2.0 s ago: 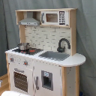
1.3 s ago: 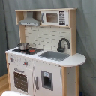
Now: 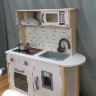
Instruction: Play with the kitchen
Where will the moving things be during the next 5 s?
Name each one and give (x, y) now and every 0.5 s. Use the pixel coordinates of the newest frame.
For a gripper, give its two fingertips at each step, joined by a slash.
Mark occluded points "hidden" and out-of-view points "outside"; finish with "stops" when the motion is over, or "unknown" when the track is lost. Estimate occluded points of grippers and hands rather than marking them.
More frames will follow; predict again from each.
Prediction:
gripper: outside/(3, 67) (2, 61)/(8, 68) (7, 62)/(12, 69) (11, 62)/(16, 69) (11, 61)/(17, 68) (13, 60)/(18, 67) (15, 59)/(21, 66) (17, 58)/(23, 65) (18, 60)/(24, 67) (23, 61)/(28, 68) (24, 61)/(29, 68)

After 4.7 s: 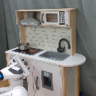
gripper: (24, 60)/(29, 68) (24, 60)/(29, 67) (24, 60)/(28, 66) (26, 63)/(26, 63) (26, 63)/(26, 63) (26, 63)/(26, 63) (26, 63)/(26, 63) (26, 63)/(26, 63) (26, 63)/(26, 63) (25, 63)/(28, 64) (24, 63)/(30, 64)

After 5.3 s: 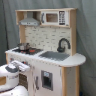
gripper: (24, 62)/(30, 65) (22, 62)/(28, 66) (18, 62)/(24, 66) (15, 62)/(20, 66) (10, 62)/(15, 66) (8, 62)/(13, 67) (9, 62)/(14, 69) (9, 64)/(14, 71) (9, 65)/(13, 72) (10, 66)/(14, 74) (11, 67)/(14, 76)

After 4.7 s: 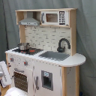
gripper: (10, 66)/(14, 75) (12, 68)/(15, 76) (13, 69)/(16, 78) (15, 69)/(17, 78) (18, 69)/(19, 78) (20, 69)/(20, 77) (21, 68)/(21, 76) (21, 67)/(20, 76) (20, 67)/(21, 75) (22, 67)/(22, 75) (22, 71)/(22, 71)

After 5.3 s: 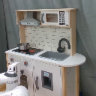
white oven door with window: (21, 81) (20, 82) (18, 82) (17, 82) (16, 83) (15, 83) (14, 83) (12, 83) (12, 83) (13, 83) (14, 83)
gripper: (22, 71)/(22, 71) (20, 72)/(20, 72) (18, 73)/(18, 73) (16, 73)/(16, 73) (16, 74)/(16, 74) (15, 74)/(15, 74) (13, 74)/(13, 74) (10, 74)/(10, 74) (10, 74)/(10, 75) (7, 69)/(7, 77) (2, 66)/(4, 74)

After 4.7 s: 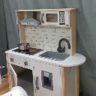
white oven door with window: (13, 83) (14, 83) (14, 83) (14, 83) (15, 83) (15, 83) (15, 83) stops
gripper: (4, 68)/(6, 76) (1, 65)/(3, 73) outside/(1, 70) outside/(0, 67) outside/(0, 65) outside/(1, 62) (1, 52)/(3, 60) (3, 51)/(4, 59) (5, 51)/(5, 59) (5, 53)/(5, 61) (7, 55)/(6, 62)

